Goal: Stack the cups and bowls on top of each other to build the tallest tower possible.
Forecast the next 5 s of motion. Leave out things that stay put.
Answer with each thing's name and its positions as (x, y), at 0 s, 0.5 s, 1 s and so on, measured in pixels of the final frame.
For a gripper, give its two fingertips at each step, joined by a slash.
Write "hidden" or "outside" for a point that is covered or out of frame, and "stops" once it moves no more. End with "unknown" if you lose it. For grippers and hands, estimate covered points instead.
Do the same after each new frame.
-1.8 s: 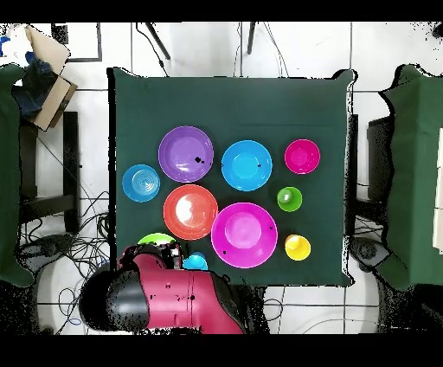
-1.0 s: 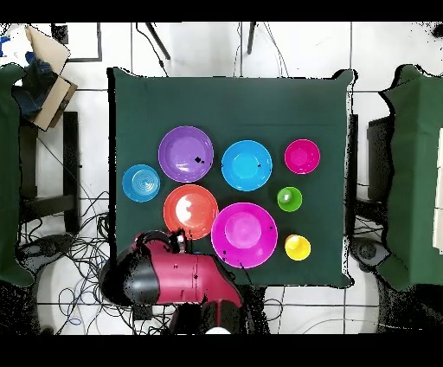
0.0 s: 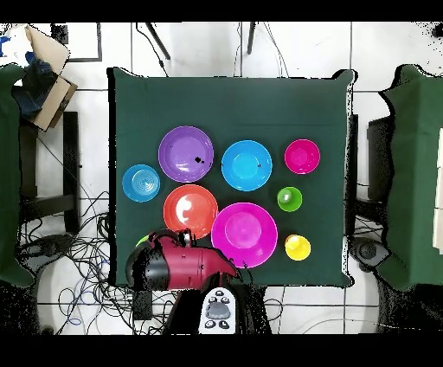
gripper: (172, 230)/(186, 229) (175, 230)/(188, 229) (175, 227)/(188, 226) (175, 223)/(189, 222) (179, 220)/(191, 219) (178, 221)/(191, 219) (181, 222)/(194, 220) (182, 222)/(194, 221) (179, 214)/(192, 213) (159, 210)/(172, 209) (141, 215)/(154, 215)

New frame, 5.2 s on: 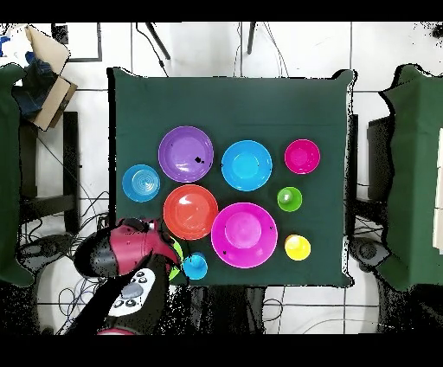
orange-red bowl: (190, 212) (190, 212) (190, 212) (191, 212) (192, 212) (197, 211) (198, 210) (195, 209) (188, 212) (187, 219) (204, 221)
gripper: (147, 216)/(159, 216) (158, 215)/(170, 216) (161, 215)/(173, 216) (165, 212)/(177, 213) (166, 210)/(178, 211) (173, 211)/(174, 211) (174, 209)/(175, 209) (170, 205)/(170, 205) (159, 208)/(159, 208) (160, 213)/(160, 213) (180, 214)/(180, 214)

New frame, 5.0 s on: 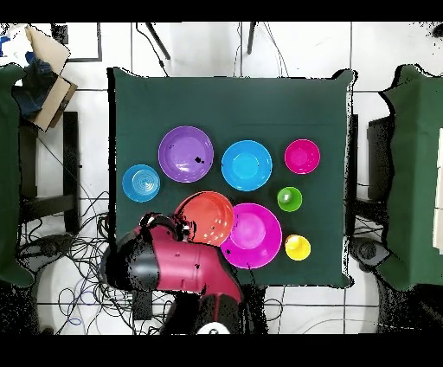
orange-red bowl: (204, 221) (211, 225) (206, 226) (212, 222) (217, 219) (220, 219) (224, 217) (233, 215) (246, 222) (250, 230) (251, 232)
gripper: (177, 213)/(177, 213) (186, 220)/(186, 220) (180, 224)/(180, 224) (186, 219)/(186, 219) (191, 216)/(191, 216) (195, 216)/(195, 216) (193, 215)/(193, 215) (207, 214)/(207, 214) (235, 216)/(241, 217) (224, 213)/(241, 215) (214, 212)/(231, 214)

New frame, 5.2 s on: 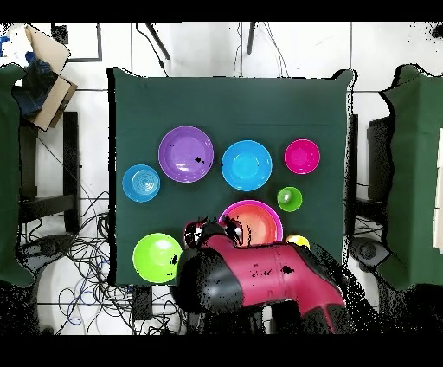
gripper: (207, 217)/(223, 216) (188, 212)/(204, 209) (175, 209)/(190, 204) (179, 204)/(194, 201) (181, 204)/(196, 201) (179, 207)/(193, 204) (179, 204)/(194, 202) (176, 185)/(192, 183) (166, 162)/(181, 159) (154, 135)/(169, 133) (142, 110)/(157, 108)

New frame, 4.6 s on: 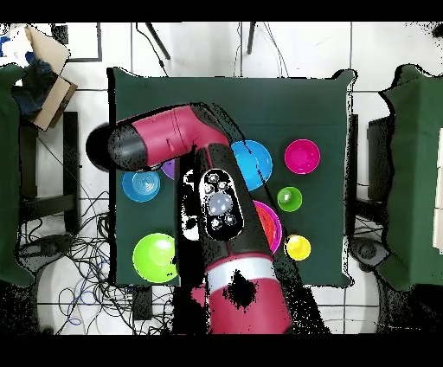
gripper: (153, 132)/(168, 130) (142, 108)/(157, 106) (147, 107)/(162, 105) (158, 108)/(173, 107) (152, 108)/(167, 106) (143, 112)/(158, 111) (140, 124)/(155, 121) (144, 124)/(160, 122) (154, 138)/(168, 136) (162, 158)/(176, 155) (167, 172)/(179, 168)

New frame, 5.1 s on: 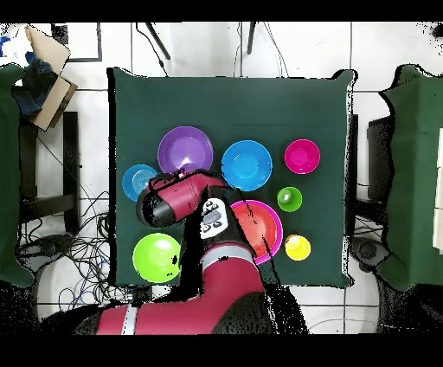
gripper: (166, 173)/(178, 170) (167, 177)/(179, 173) (168, 177)/(180, 173) (170, 177)/(182, 173) (175, 173)/(188, 170) (171, 177)/(183, 173) (164, 172)/(176, 167) (154, 167)/(166, 161) (154, 179)/(167, 175) (170, 185)/(183, 186) (191, 186)/(204, 189)

